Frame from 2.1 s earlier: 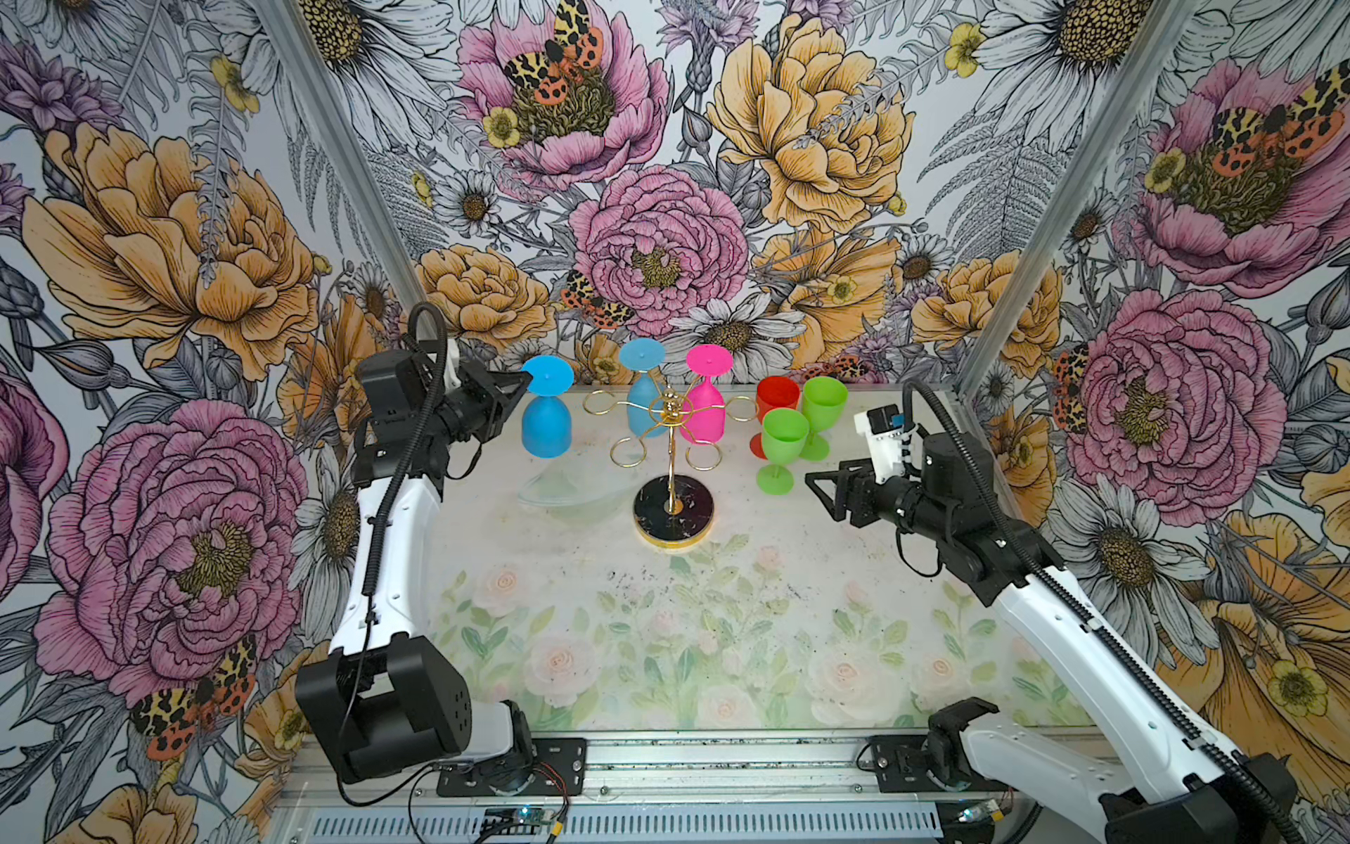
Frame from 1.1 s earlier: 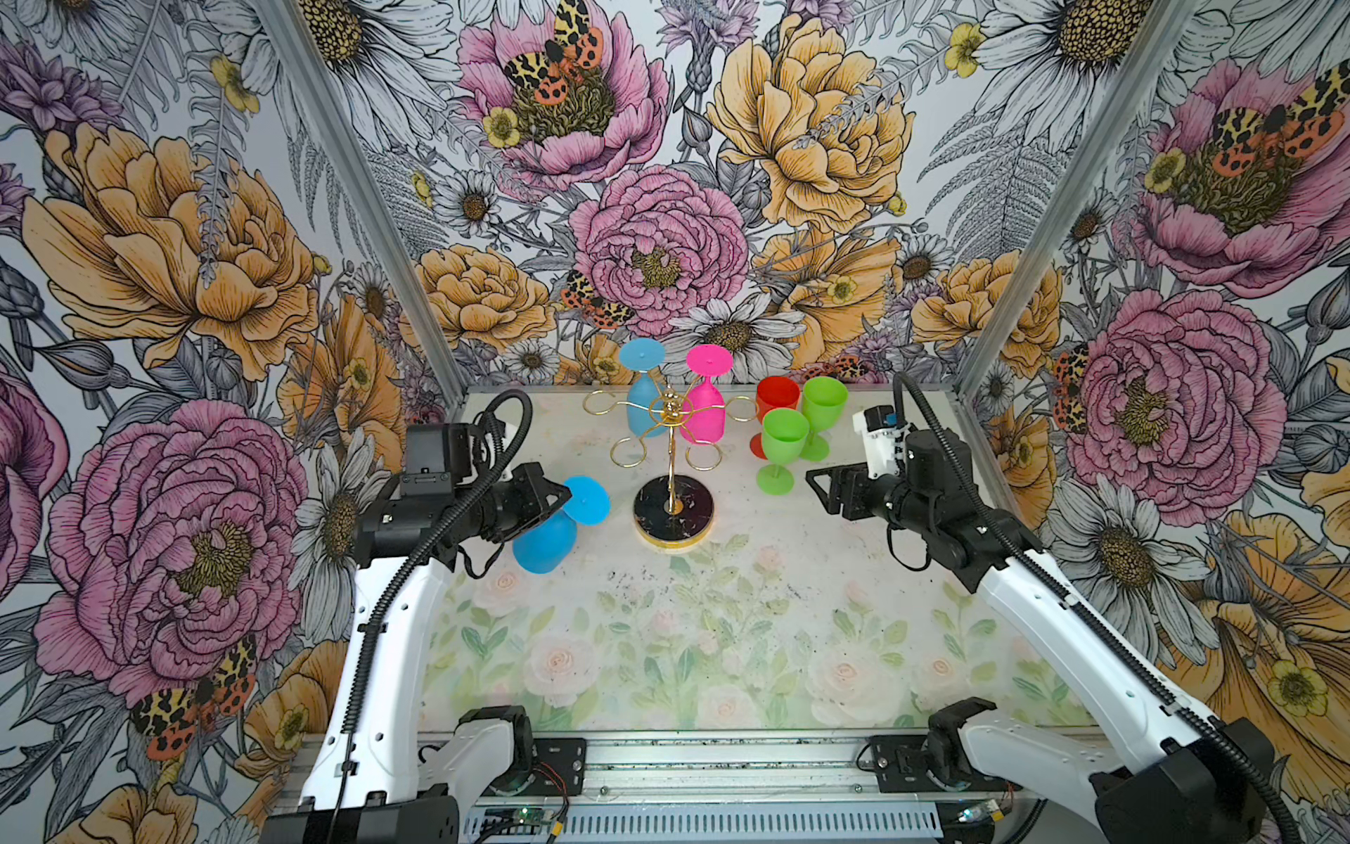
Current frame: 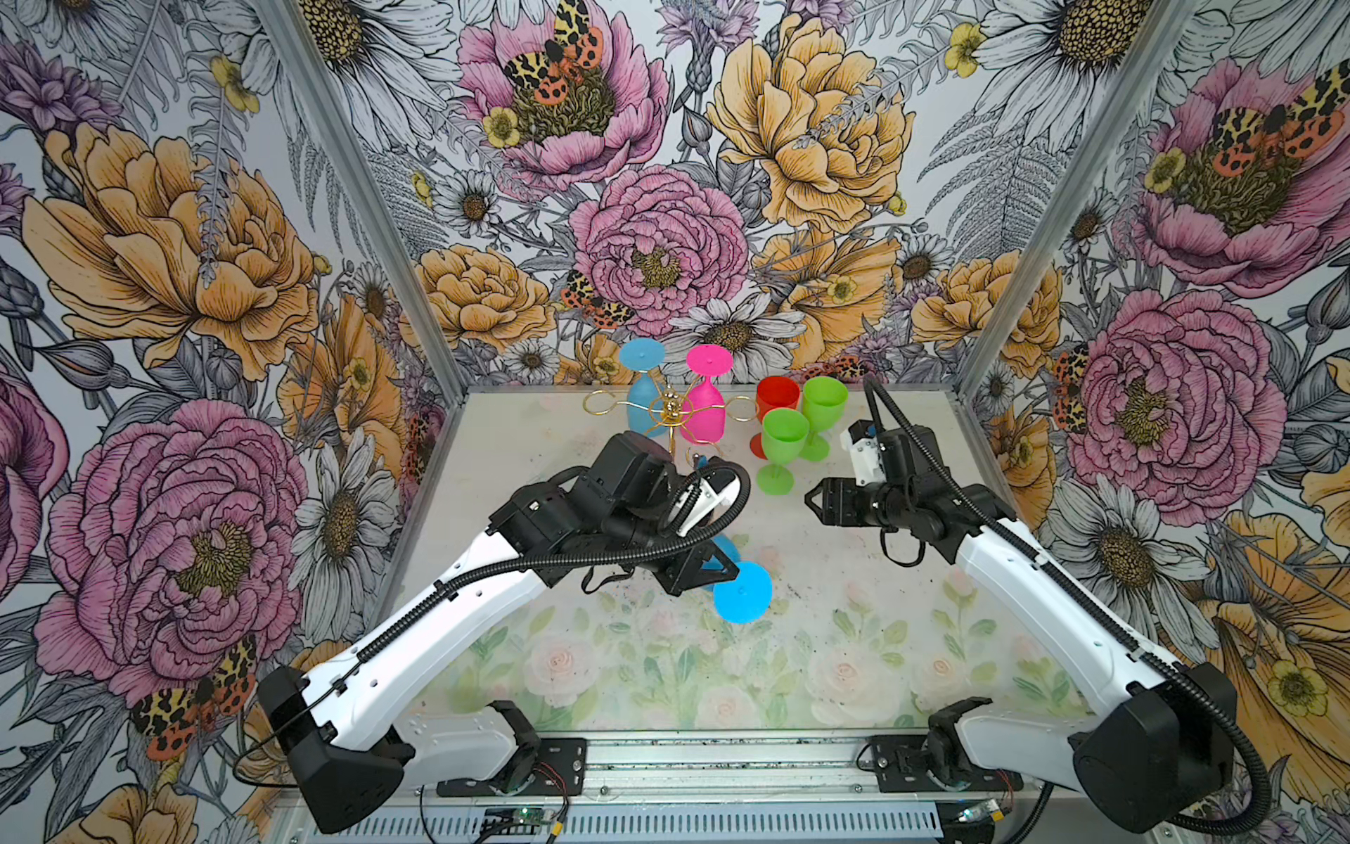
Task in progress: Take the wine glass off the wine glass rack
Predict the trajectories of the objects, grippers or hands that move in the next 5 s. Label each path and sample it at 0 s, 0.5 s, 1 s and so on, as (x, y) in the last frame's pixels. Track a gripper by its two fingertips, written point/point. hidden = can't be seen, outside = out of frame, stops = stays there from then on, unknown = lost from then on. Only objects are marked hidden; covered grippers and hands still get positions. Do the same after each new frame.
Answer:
blue wine glass: (730, 576) (746, 574) (727, 555) (726, 547) (728, 538) (729, 529) (733, 522) (743, 513) (779, 502) (815, 498) (837, 477)
robot's left gripper: (734, 573)/(735, 574) (760, 602)/(761, 603) (736, 608)/(736, 610) (716, 609)/(716, 611) (714, 593)/(714, 595) (714, 588)/(713, 589) (710, 587)/(709, 589) (716, 575)/(712, 595) (700, 551)/(718, 597) (632, 524)/(676, 561) (590, 508)/(640, 530)
robot's right gripper: (808, 499)/(841, 499) (814, 505)/(850, 505) (804, 490)/(838, 490) (776, 479)/(803, 479) (754, 482)/(775, 483) (751, 487)/(762, 488) (756, 486)/(757, 487) (769, 479)/(770, 479) (812, 470)/(813, 470) (851, 469)/(852, 469) (871, 454)/(872, 454)

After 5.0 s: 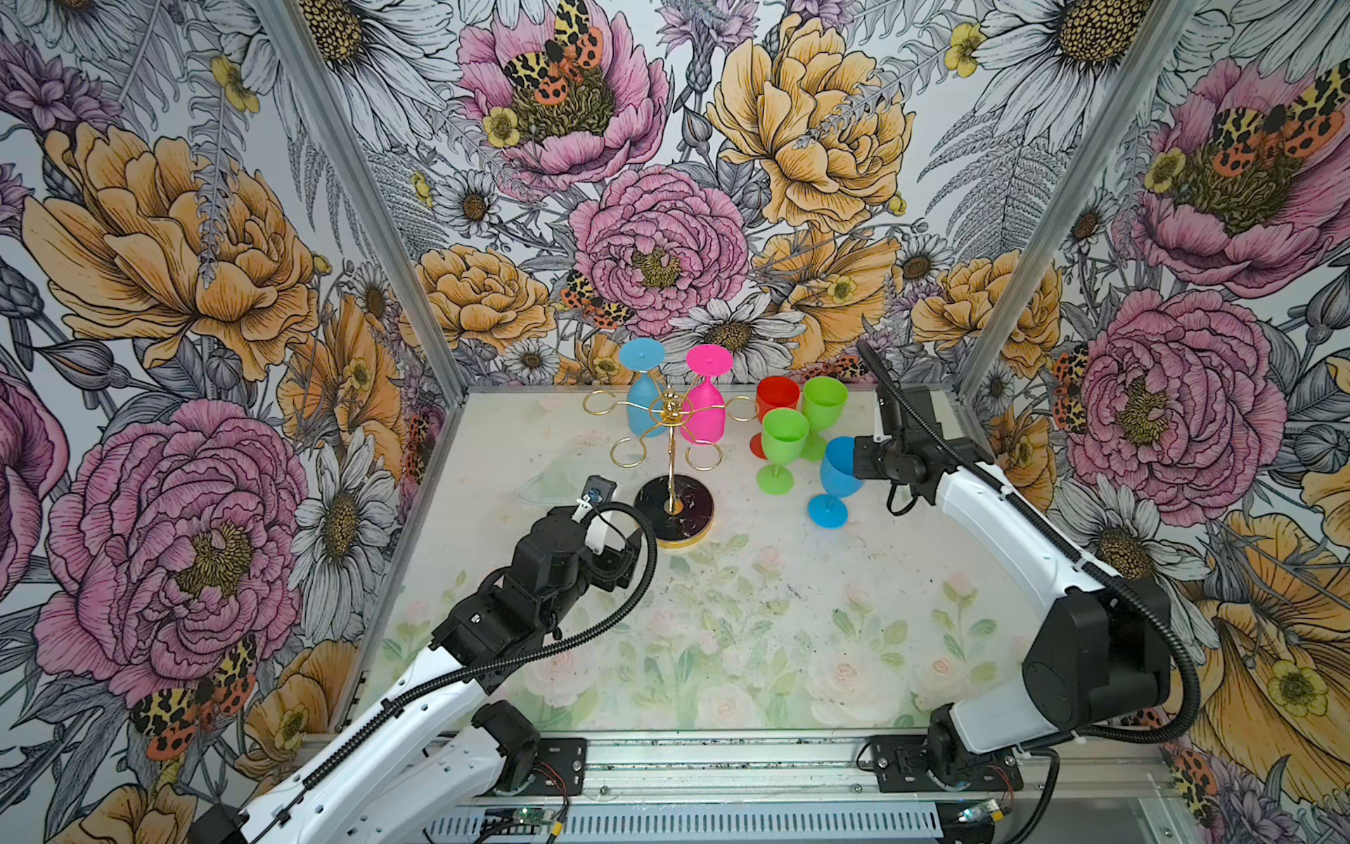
blue wine glass: (837, 477) (831, 463) (827, 452) stops
robot's left gripper: (590, 508)/(640, 530) (551, 497)/(604, 507) (542, 495)/(597, 505) stops
robot's right gripper: (871, 454)/(872, 454) (861, 433)/(862, 433) (856, 428)/(857, 428) (854, 425)/(856, 425) (847, 425)/(861, 425) (844, 397)/(877, 398) (791, 362)/(818, 366) (740, 360)/(762, 367) (727, 357)/(744, 366) (717, 356)/(728, 364) (720, 356)/(725, 359)

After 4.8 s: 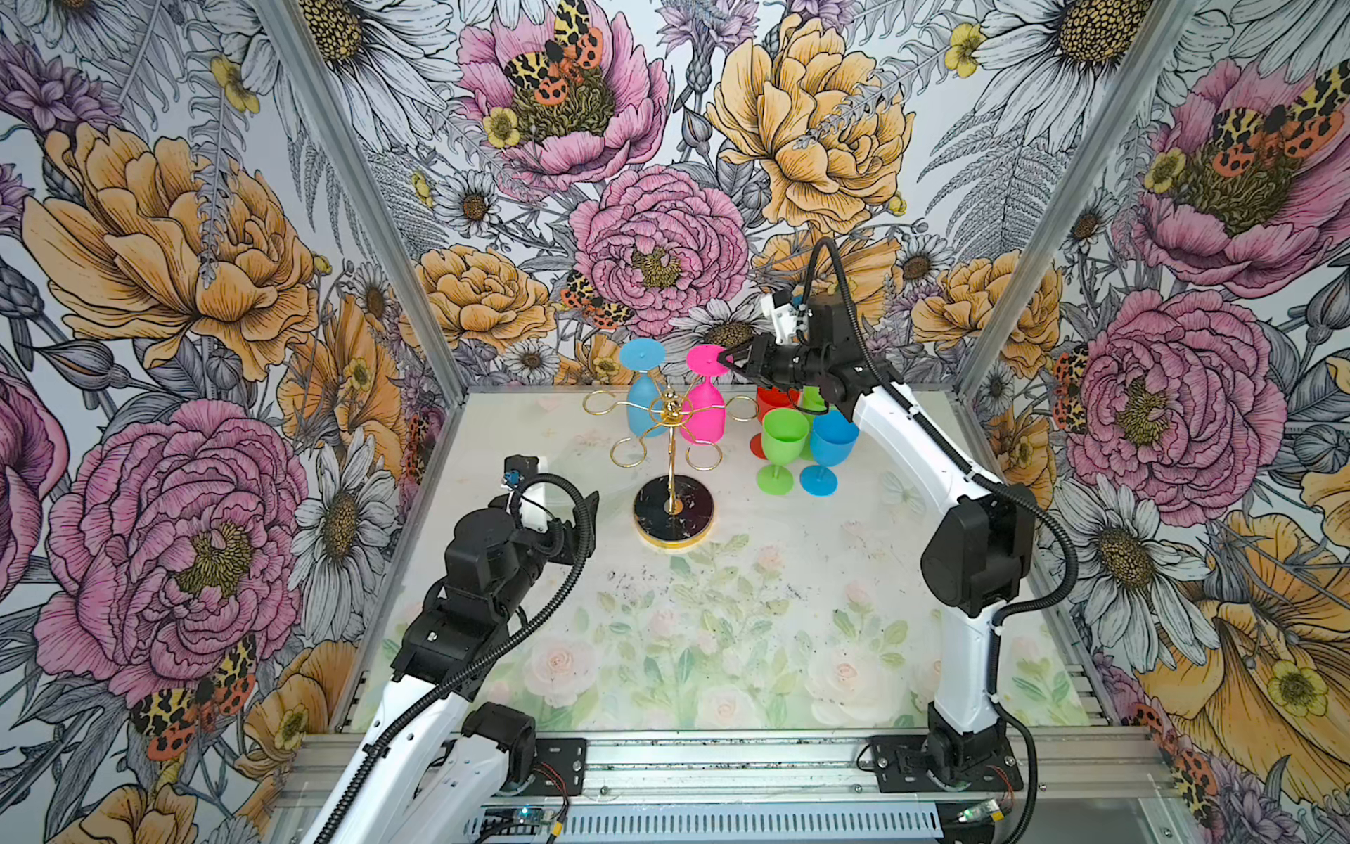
pink wine glass: (705, 397) (712, 386) (713, 377) (713, 376) (711, 387) (715, 390) (731, 390) (770, 384) (795, 412) (761, 475) (717, 517)
robot's left gripper: (541, 488)/(596, 495) (541, 488)/(596, 495) (540, 488)/(596, 495) (540, 488)/(596, 495) (541, 487)/(596, 495) (541, 488)/(596, 495) (547, 489)/(601, 498) (591, 493)/(635, 513) (635, 497)/(661, 521) (660, 497)/(670, 514) (683, 520)/(686, 530)
robot's right gripper: (719, 356)/(726, 361) (721, 353)/(724, 355) (719, 347)/(719, 348) (719, 348)/(720, 349) (717, 359)/(718, 360) (722, 365)/(722, 366) (739, 366)/(740, 366) (777, 362)/(778, 362) (813, 394)/(814, 394) (773, 472)/(773, 472) (730, 512)/(731, 511)

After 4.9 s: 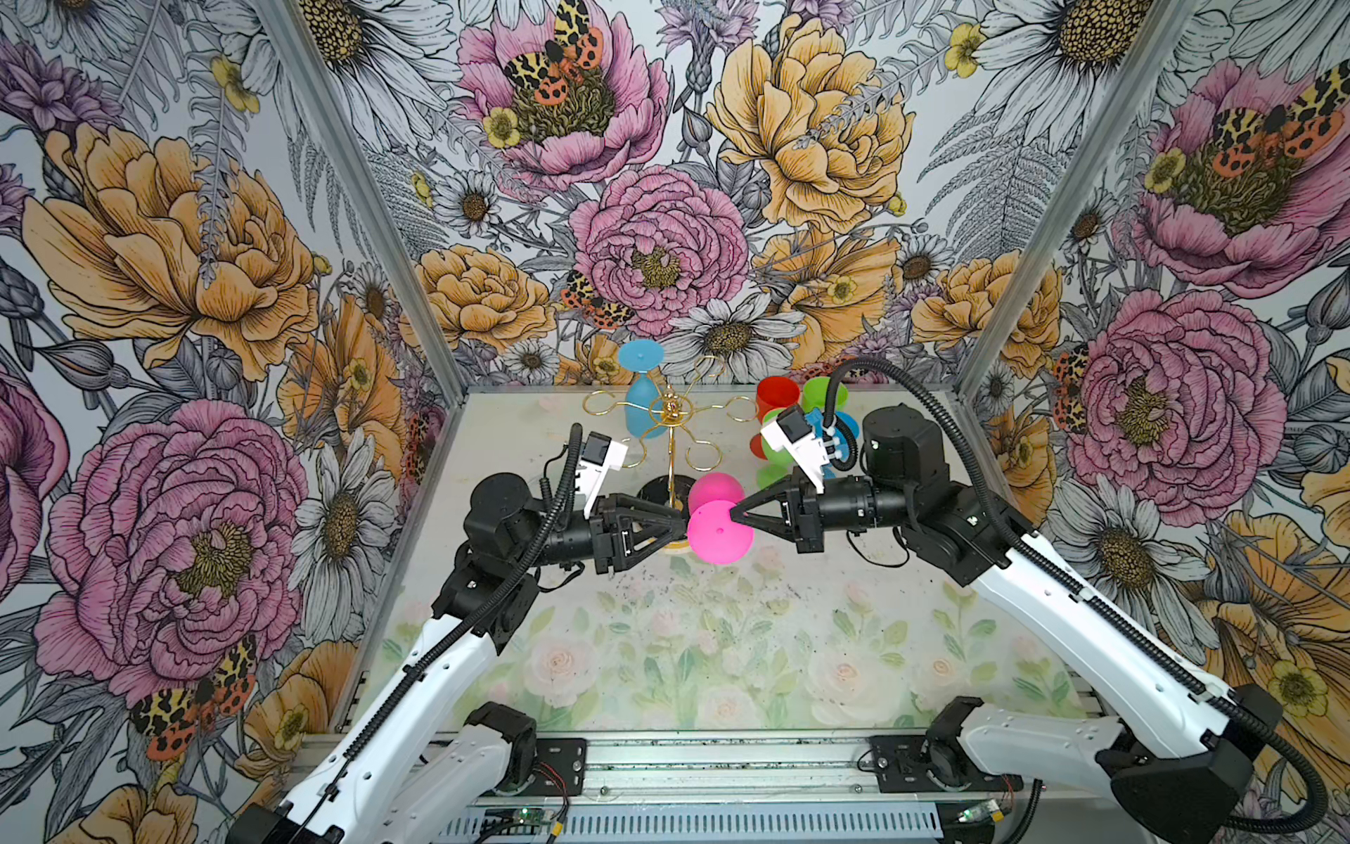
robot's left gripper: (680, 516)/(684, 527) (694, 529)/(695, 536) (699, 533)/(699, 534) (703, 539)/(703, 540) (713, 586)/(714, 588) (717, 607)/(718, 609) (696, 609)/(696, 611) (690, 602)/(690, 604) (688, 589)/(688, 590) stops
robot's right gripper: (732, 512)/(733, 511) (725, 511)/(726, 510) (725, 509)/(725, 508) (746, 504)/(753, 492) (784, 483)/(802, 485) (778, 477)/(799, 481) (759, 479)/(781, 481) (745, 484)/(766, 486) (743, 487)/(759, 489) (745, 496)/(752, 496) (751, 499)/(752, 499)

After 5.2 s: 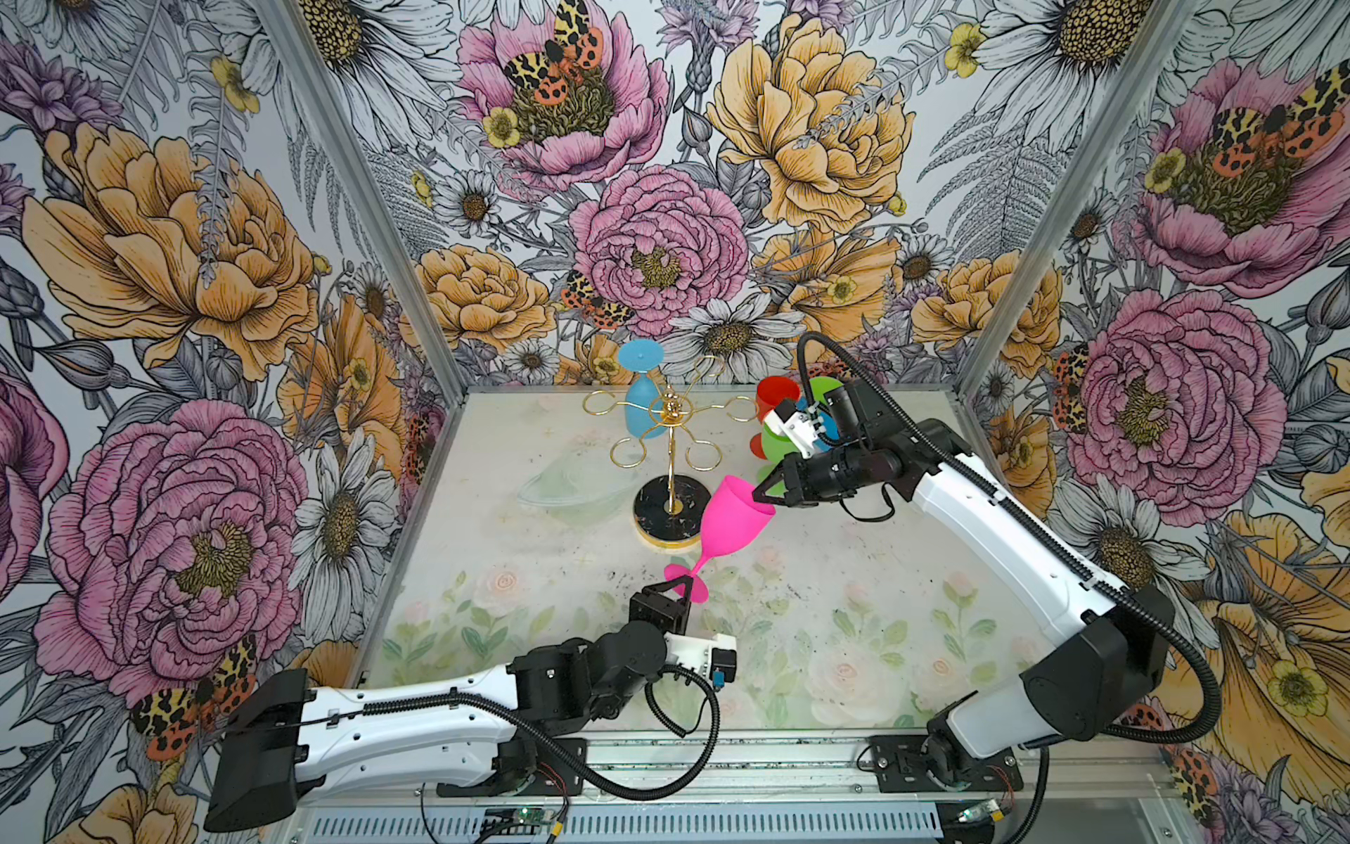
pink wine glass: (723, 532) (758, 510) (783, 504) (784, 503) (784, 503) (781, 499) (780, 495) stops
robot's left gripper: (689, 578)/(687, 599) (682, 568)/(695, 607) (645, 523)/(688, 565) (613, 515)/(664, 548) (601, 512)/(654, 539) (596, 510)/(649, 537) (595, 510)/(649, 536) (593, 509)/(647, 535) (592, 508)/(646, 534) (590, 508)/(645, 533) (564, 506)/(620, 525)
robot's right gripper: (755, 497)/(756, 497) (792, 475)/(793, 475) (813, 474)/(814, 474) (813, 472)/(814, 472) (811, 474)/(812, 474) (807, 473)/(808, 473) (807, 469)/(808, 469) (809, 463)/(810, 463) (806, 461)/(809, 461) (796, 461)/(813, 459) (795, 441)/(831, 438)

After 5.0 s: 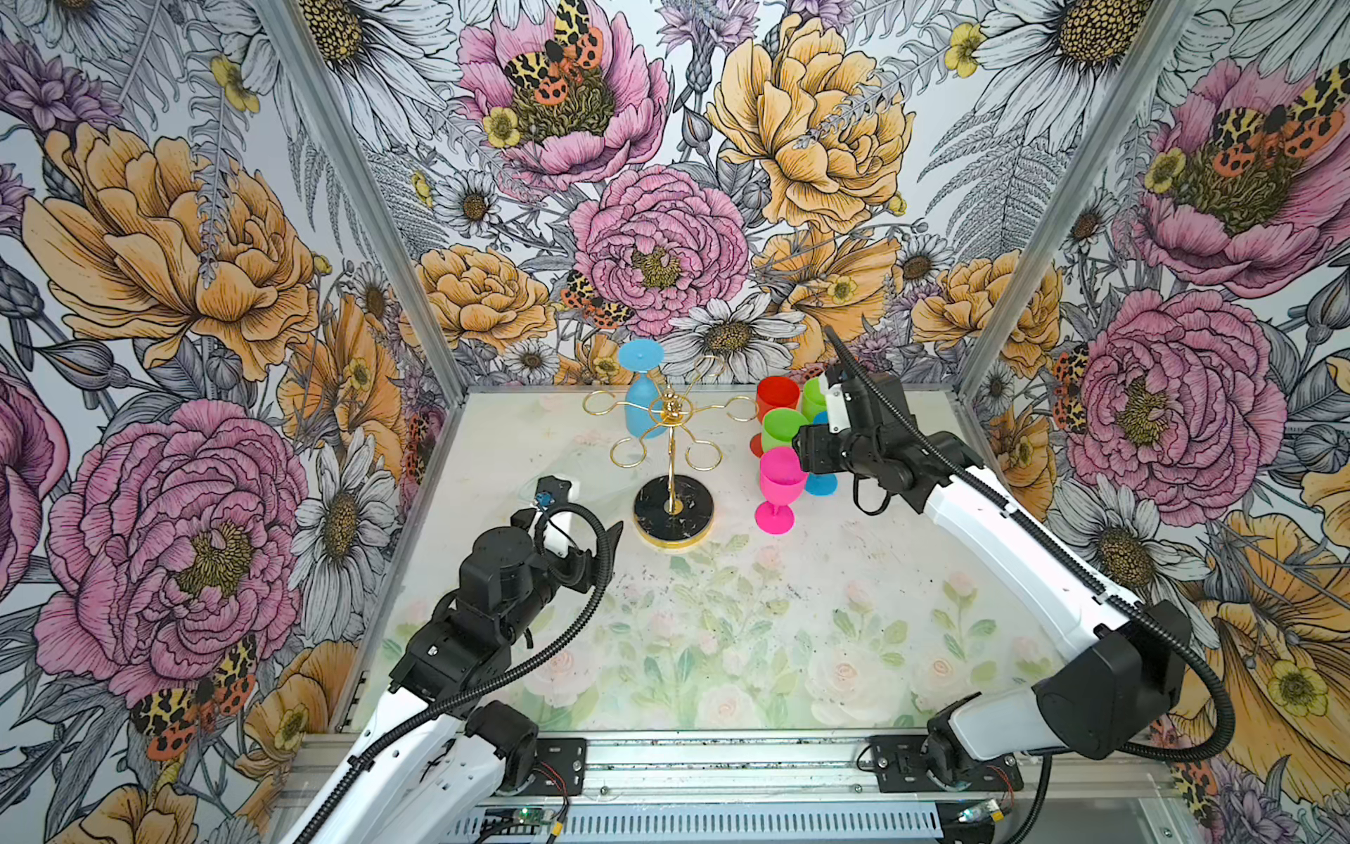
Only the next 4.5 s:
robot's left gripper: (565, 506)/(621, 525) (512, 483)/(565, 480) (519, 413)/(553, 397) (550, 381)/(572, 365) (592, 361)/(607, 347) (609, 357)/(622, 345) (621, 364)/(631, 354) (625, 360)/(629, 356) (627, 352)/(628, 350) (630, 349)/(630, 348)
robot's right gripper: (795, 441)/(831, 438) (802, 456)/(839, 452) (805, 469)/(842, 463) (805, 481)/(842, 473) (804, 488)/(840, 479) stops

